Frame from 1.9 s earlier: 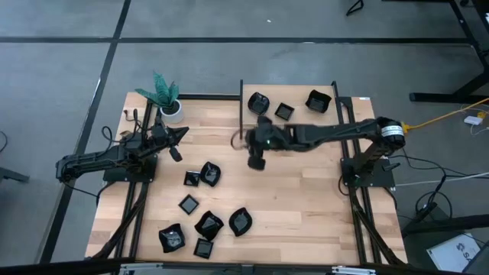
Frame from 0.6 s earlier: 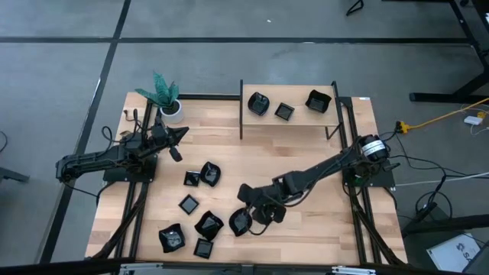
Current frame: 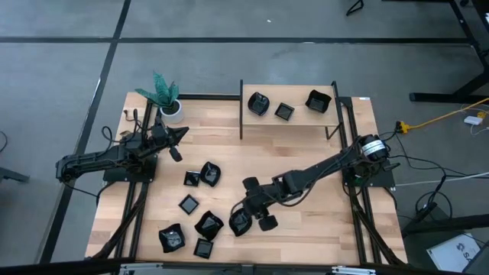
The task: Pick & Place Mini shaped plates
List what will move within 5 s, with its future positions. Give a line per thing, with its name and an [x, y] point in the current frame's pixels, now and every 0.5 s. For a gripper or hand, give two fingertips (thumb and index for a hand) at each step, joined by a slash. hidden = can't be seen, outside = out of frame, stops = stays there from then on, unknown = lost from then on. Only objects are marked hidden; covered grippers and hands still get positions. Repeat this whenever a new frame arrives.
black leaf-shaped plate: [241, 222] [241, 222] [241, 222] [241, 223] [241, 224] [241, 225] [241, 225] [242, 224] [243, 221] [247, 213] [250, 204]
robot's right gripper: [246, 215]/[243, 207] [239, 210]/[237, 202] [237, 215]/[235, 207] [238, 216]/[236, 209] [241, 215]/[239, 210] [240, 215]/[238, 210] [241, 216]/[239, 211] [240, 215]/[240, 214] [241, 211]/[241, 211] [245, 204]/[245, 204] [249, 196]/[249, 196]

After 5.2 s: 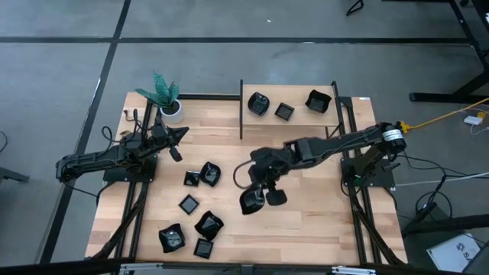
black leaf-shaped plate: [252, 200] [255, 175] [260, 151] [264, 131] [266, 114] [267, 97] [265, 96] [261, 101] stops
robot's right gripper: [251, 187]/[251, 187] [256, 162]/[256, 162] [262, 141]/[262, 140] [269, 121]/[269, 120] [268, 97]/[269, 97] [269, 89]/[270, 89] [280, 91]/[280, 91] [275, 100]/[276, 100] [271, 100]/[275, 99] [264, 106]/[272, 103] [248, 122]/[256, 114]

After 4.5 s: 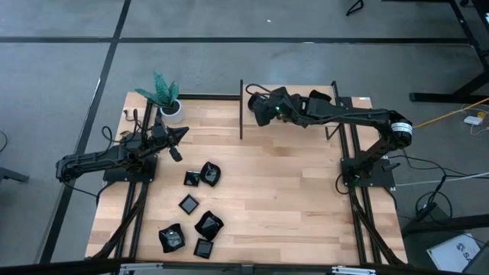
robot's right gripper: [264, 106]/[273, 102] [249, 120]/[257, 113] [244, 154]/[248, 142] [251, 186]/[250, 174] [254, 169]/[258, 160] [247, 156]/[248, 156] [250, 139]/[250, 139] [249, 134]/[249, 134] [245, 130]/[245, 130] [238, 130]/[238, 130] [233, 139]/[233, 139]

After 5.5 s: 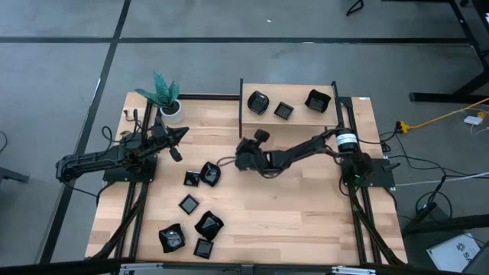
black leaf-shaped plate: [258, 102] [257, 101] [256, 101] [255, 102] [255, 102] [255, 102] [255, 102] [255, 102] [250, 105] [238, 112] [227, 120]
black leaf-shaped plate: [258, 103] [257, 102] [256, 102] [255, 103] [255, 103] [255, 103] [255, 103] [255, 103] [250, 106] [238, 113] [227, 121]
small black square plate: [283, 111] [282, 109] [281, 110] [281, 111] [281, 111] [281, 111] [281, 111] [281, 111] [276, 114] [265, 120] [254, 128]
black wavy-edged plate: [317, 101] [316, 99] [315, 100] [315, 101] [315, 101] [315, 101] [315, 101] [315, 101] [310, 103] [299, 108] [288, 115]
wooden shelf with black frame: [289, 106] [287, 105] [287, 105] [287, 106] [287, 106] [287, 106] [287, 106] [287, 106] [281, 108] [270, 115] [259, 122]
robot's right gripper: [244, 137]/[244, 137] [246, 125]/[246, 125] [244, 127]/[244, 127] [252, 137]/[252, 137] [263, 140]/[264, 140] [252, 132]/[252, 132] [243, 129]/[243, 129] [239, 129]/[239, 129] [233, 131]/[233, 131] [223, 136]/[223, 136] [210, 148]/[210, 148]

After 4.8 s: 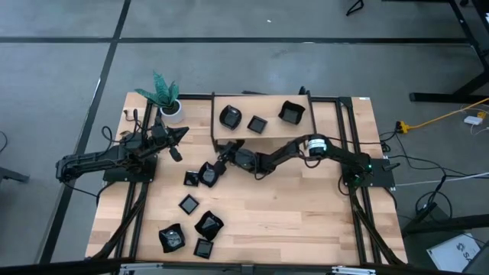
black leaf-shaped plate: [230, 117] [222, 125] [218, 128] [216, 133] [214, 138] [217, 141] [222, 142] stops
black leaf-shaped plate: [230, 118] [222, 126] [218, 129] [216, 134] [214, 139] [217, 142] [222, 143] stops
black leaf-shaped plate: [209, 175] [206, 176] [206, 176] [208, 180] [210, 184] [213, 189] [215, 192] stops
small black square plate: [257, 125] [249, 132] [245, 134] [244, 137] [243, 141] [246, 143] [251, 142] stops
black wavy-edged plate: [291, 112] [283, 118] [279, 118] [277, 121] [275, 123] [276, 122] [280, 121] stops
wooden shelf with black frame: [263, 119] [254, 125] [250, 127] [248, 130] [246, 134] [248, 135] stops
robot's right gripper: [214, 145]/[214, 145] [206, 151]/[206, 151] [203, 156]/[203, 156] [202, 162]/[202, 162] [205, 167]/[206, 164] [216, 180]/[217, 174] [223, 179]/[225, 173] [226, 190]/[227, 184] [241, 197]/[242, 190] [259, 173]/[260, 165] [293, 97]/[298, 91]

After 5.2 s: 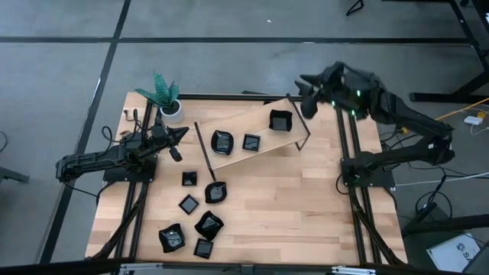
black leaf-shaped plate: [222, 142] [222, 142] [222, 142] [222, 142] [222, 142] [222, 142] [222, 142] [218, 144] [210, 147] [205, 149] [205, 150]
black leaf-shaped plate: [222, 143] [222, 143] [222, 143] [222, 143] [222, 143] [222, 143] [222, 143] [218, 145] [210, 148] [205, 149] [205, 150]
small black square plate: [251, 142] [251, 142] [251, 142] [251, 142] [251, 142] [251, 142] [251, 142] [247, 146] [239, 151] [234, 155] [233, 157]
black wavy-edged plate: [280, 121] [280, 121] [280, 121] [280, 121] [280, 121] [280, 121] [280, 121] [278, 125] [272, 133] [269, 139] [269, 143]
wooden shelf with black frame: [252, 135] [252, 135] [252, 135] [252, 135] [252, 135] [252, 135] [252, 135] [249, 138] [243, 143] [239, 147] [239, 149]
human hand: outside outside [316, 241]/[329, 228] [315, 231]/[327, 218] [323, 241]/[332, 228] outside outside outside outside outside outside
robot's right gripper: [296, 81]/[301, 75] [287, 58]/[291, 54] [284, 64]/[288, 61] [285, 71]/[288, 69] [297, 80]/[298, 80] [301, 90]/[301, 90] [307, 114]/[307, 114] [301, 129]/[301, 129] [296, 138]/[296, 138] [292, 149]/[292, 149] [297, 142]/[297, 142]

